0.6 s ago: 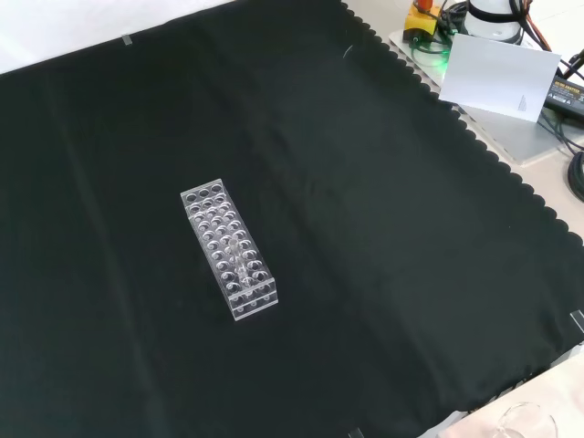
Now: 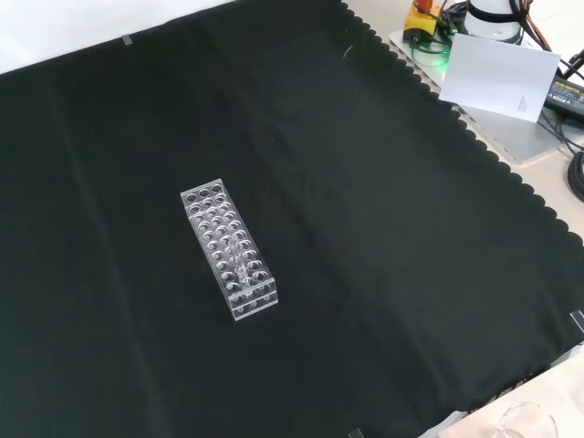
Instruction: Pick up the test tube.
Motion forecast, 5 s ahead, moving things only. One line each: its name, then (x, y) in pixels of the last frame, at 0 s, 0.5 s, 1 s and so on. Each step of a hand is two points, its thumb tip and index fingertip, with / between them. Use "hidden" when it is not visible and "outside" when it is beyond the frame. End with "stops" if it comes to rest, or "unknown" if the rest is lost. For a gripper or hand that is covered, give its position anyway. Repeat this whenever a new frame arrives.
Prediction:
white five-fingered robot hand: outside outside outside (298, 112)/(221, 122) (285, 172)/(211, 192) (263, 207)/(190, 233) (245, 234)/(181, 262) (240, 237)/(193, 260) (246, 237)/(206, 255) (255, 239)/(217, 258) (264, 241)/(228, 261)

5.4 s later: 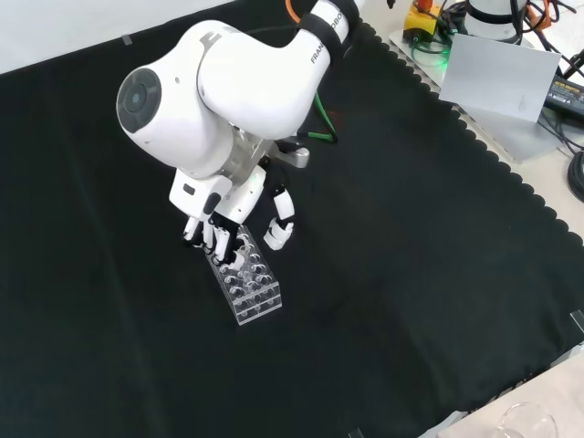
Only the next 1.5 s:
clear glass test tube: (245, 266) (253, 267) (257, 265) (249, 265)
white five-fingered robot hand: (271, 244)/(237, 264) (272, 250)/(245, 265) (269, 252)/(252, 261) (261, 248)/(246, 254)

